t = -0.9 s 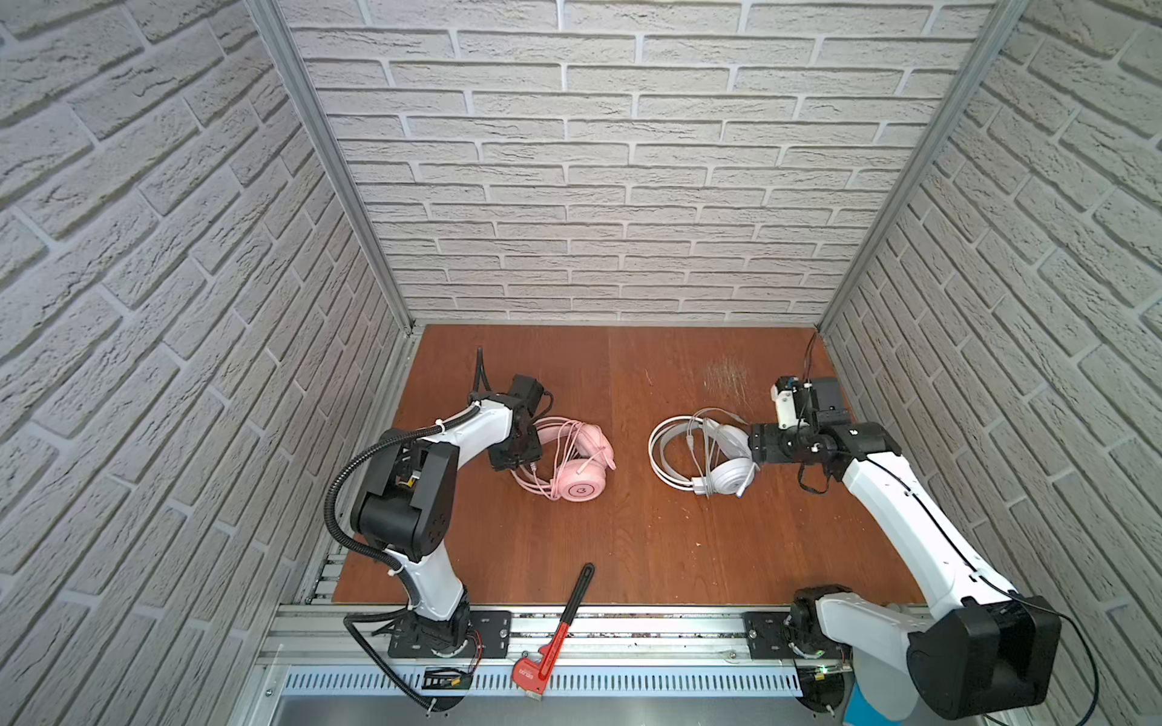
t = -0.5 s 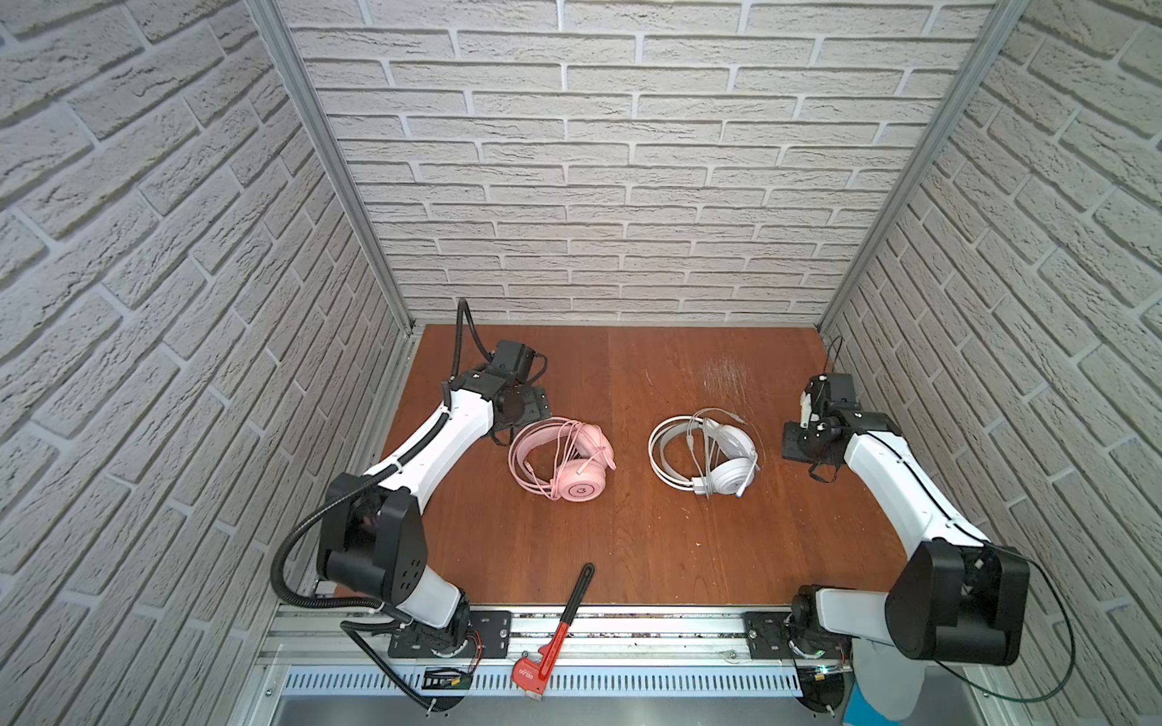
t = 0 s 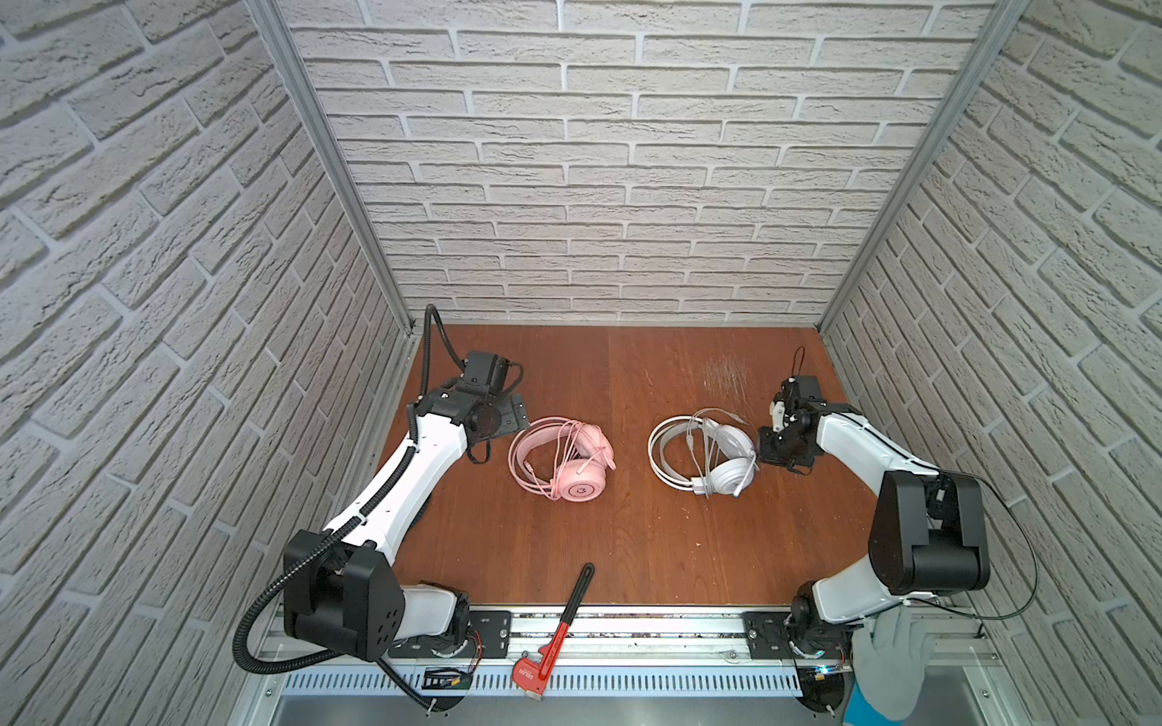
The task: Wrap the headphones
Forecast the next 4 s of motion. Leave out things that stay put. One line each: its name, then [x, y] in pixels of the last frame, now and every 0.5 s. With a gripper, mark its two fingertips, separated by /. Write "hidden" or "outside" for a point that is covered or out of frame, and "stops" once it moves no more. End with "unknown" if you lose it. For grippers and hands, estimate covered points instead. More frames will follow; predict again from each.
white headphones: [703, 454] [683, 448] stops
robot's left gripper: [472, 432]/[515, 414] [458, 436]/[501, 415] [442, 441]/[486, 421] [426, 447]/[470, 431] [432, 445]/[475, 432] [426, 436]/[469, 425] stops
robot's right gripper: [765, 457]/[765, 457] [738, 450]/[739, 450] [737, 424]/[774, 429] [756, 438]/[800, 446] [739, 424]/[780, 427] [727, 422]/[766, 419] stops

